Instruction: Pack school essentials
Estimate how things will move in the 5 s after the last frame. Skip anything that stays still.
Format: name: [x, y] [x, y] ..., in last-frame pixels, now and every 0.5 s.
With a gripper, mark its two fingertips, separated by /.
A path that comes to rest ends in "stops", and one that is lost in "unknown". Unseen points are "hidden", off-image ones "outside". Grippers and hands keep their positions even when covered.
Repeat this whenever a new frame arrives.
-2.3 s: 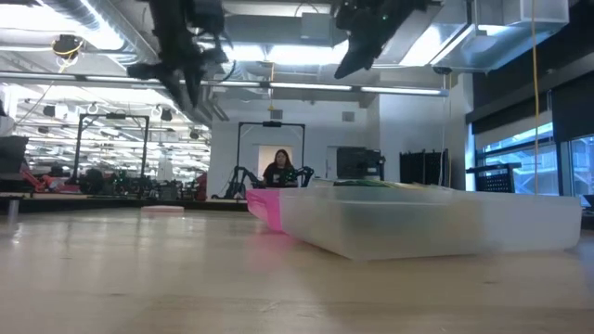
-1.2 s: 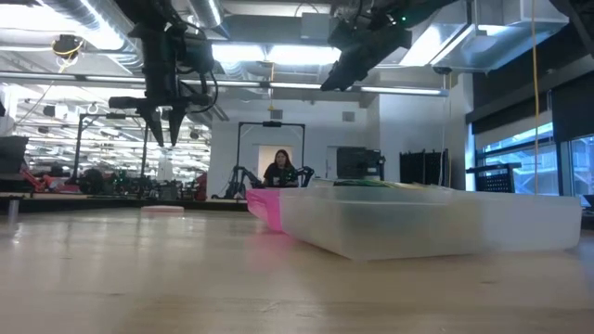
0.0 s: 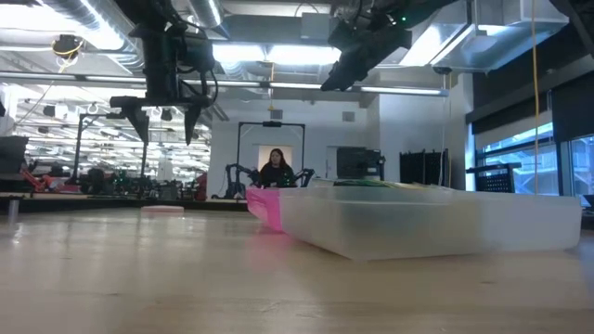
robot's left gripper: [149, 146]/[187, 146] [140, 158]/[180, 160] [143, 194]/[183, 196] [147, 203]/[186, 203] [145, 202]/[184, 204] [145, 202]/[184, 204] [144, 205]/[182, 208] [146, 212]/[184, 214] [149, 212]/[187, 214] [152, 210]/[188, 215] [153, 208]/[188, 214]

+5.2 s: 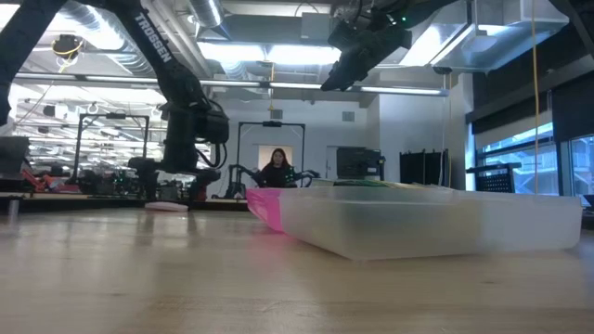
pink sticky note pad: [166, 207] [169, 203] [168, 196] [176, 174] [186, 150] [227, 130] [282, 96] [354, 70] [401, 100] [411, 102] [413, 104]
robot's left gripper: [152, 208]/[187, 214] [155, 210]/[186, 214] [161, 203]/[190, 206] [168, 181]/[193, 182] [187, 158]/[213, 154] [227, 144]/[254, 130] [287, 105]/[307, 78] [359, 79]/[380, 38] [400, 111]/[429, 70] [412, 117]/[443, 71] [409, 118]/[441, 76]
robot's right gripper: [323, 88]/[322, 88] [323, 88]/[323, 88] [323, 88]/[323, 88] [323, 88]/[322, 88] [325, 88]/[324, 89] [360, 80]/[359, 81] [391, 27]/[390, 28] [408, 8]/[407, 9] [407, 9]/[406, 11] outside outside

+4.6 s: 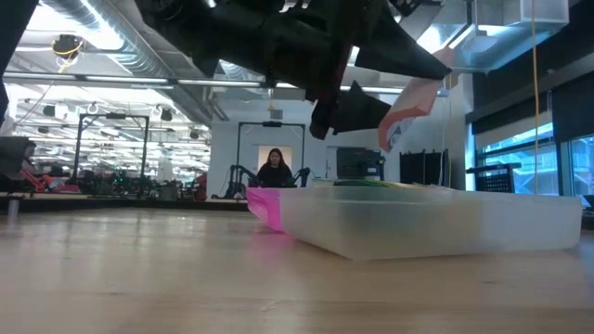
pink sticky note pad: [413, 102] [415, 106] [424, 115] [438, 123] [495, 172] [519, 195] [523, 199] stops
robot's left gripper: [412, 117]/[443, 72] [407, 119]/[440, 78] [420, 123]/[454, 79] [420, 133]/[457, 88] [419, 139]/[461, 83] [417, 117]/[446, 66] [361, 87]/[375, 53] [289, 55]/[301, 25] [280, 52]/[292, 20] stops
robot's right gripper: outside outside outside outside outside outside outside outside [480, 100]/[479, 102] [524, 167]/[523, 169] [512, 174]/[511, 176]

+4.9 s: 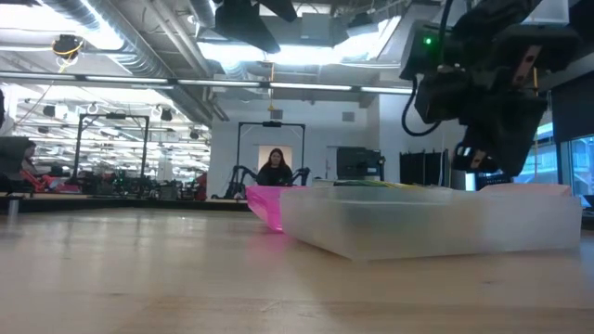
robot's left gripper: [279, 53]/[294, 21] [279, 52]/[293, 20] [279, 52]/[293, 20] [279, 52]/[294, 21] [279, 52]/[294, 21] [279, 53]/[293, 22] [279, 53]/[294, 22] [243, 100]/[271, 69] [216, 127]/[257, 94] [209, 140]/[256, 109] [214, 184]/[262, 142]
robot's right gripper: [516, 171]/[514, 174] [540, 174]/[539, 176] [505, 187]/[503, 188] [480, 180]/[479, 182] [497, 185]/[496, 186] [484, 185]/[483, 187] [485, 171]/[484, 172] [424, 134]/[424, 135] [396, 120]/[396, 121] [391, 143]/[391, 143] [402, 156]/[402, 156]

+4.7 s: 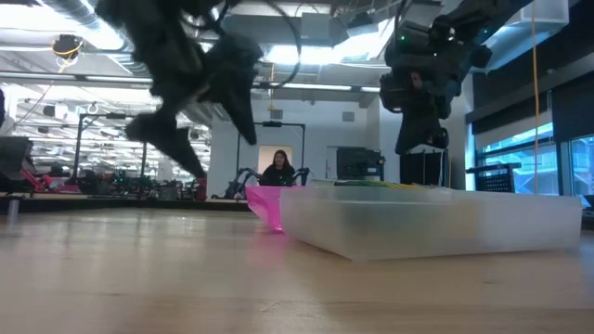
translucent pencil box with pink lid: [413, 220] [413, 220] [413, 220] [413, 220] [413, 220] [413, 220] [413, 220] [413, 220] [415, 220] [420, 221] [426, 223]
robot's left gripper: [204, 175]/[253, 142] [215, 182]/[263, 137] [237, 166]/[283, 110] [233, 166]/[280, 109] [232, 168]/[267, 134] [202, 186]/[225, 173] [221, 212]/[223, 210] [231, 210]/[232, 209] [251, 222]/[251, 222] stops
robot's right gripper: [397, 151]/[397, 152] [402, 155]/[402, 156] [403, 155]/[403, 156] [402, 155]/[402, 156] [409, 161]/[409, 161] [428, 187]/[428, 188] [414, 210]/[414, 211] [405, 225]/[405, 225] [399, 222]/[399, 222] [393, 214]/[393, 214] [391, 207]/[391, 207]

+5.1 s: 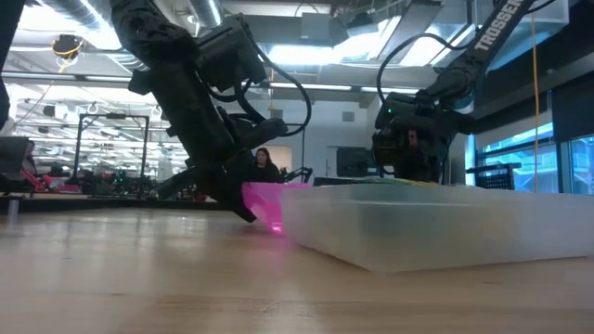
robot's left gripper: [254, 220]/[254, 220] [249, 224]/[249, 224] [233, 225]/[233, 225] [222, 228]/[222, 228] [235, 225]/[235, 225] [226, 228]/[226, 228] [192, 175]/[192, 175] [200, 163]/[200, 163] stops
robot's right gripper: [391, 207]/[391, 207] [398, 207]/[398, 208] [417, 217]/[417, 217] [414, 221]/[414, 222] [400, 211]/[399, 212] [400, 210]/[400, 211] [420, 214]/[420, 214] [466, 165]/[466, 165] [487, 150]/[491, 156] [484, 175]/[492, 185] [489, 188]/[495, 198]

